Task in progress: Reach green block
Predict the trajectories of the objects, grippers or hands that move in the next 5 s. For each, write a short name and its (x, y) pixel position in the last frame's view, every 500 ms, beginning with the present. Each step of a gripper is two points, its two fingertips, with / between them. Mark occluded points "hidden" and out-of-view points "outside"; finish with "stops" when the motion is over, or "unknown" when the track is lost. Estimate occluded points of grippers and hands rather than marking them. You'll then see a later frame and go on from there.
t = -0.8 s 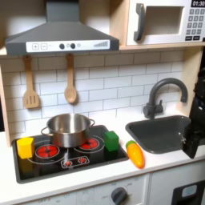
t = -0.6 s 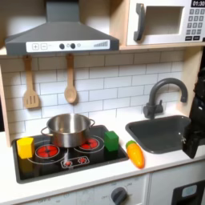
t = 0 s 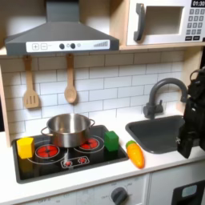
gripper: (184, 154)/(201, 148) (171, 147)/(188, 142) (152, 140)/(169, 135) (139, 133)/(154, 129) (124, 128)/(140, 124) (115, 125)/(131, 122) (110, 124)/(125, 121) (107, 127)/(122, 124) (105, 130)/(120, 127) (105, 134)/(119, 131) (104, 137)/(118, 134)

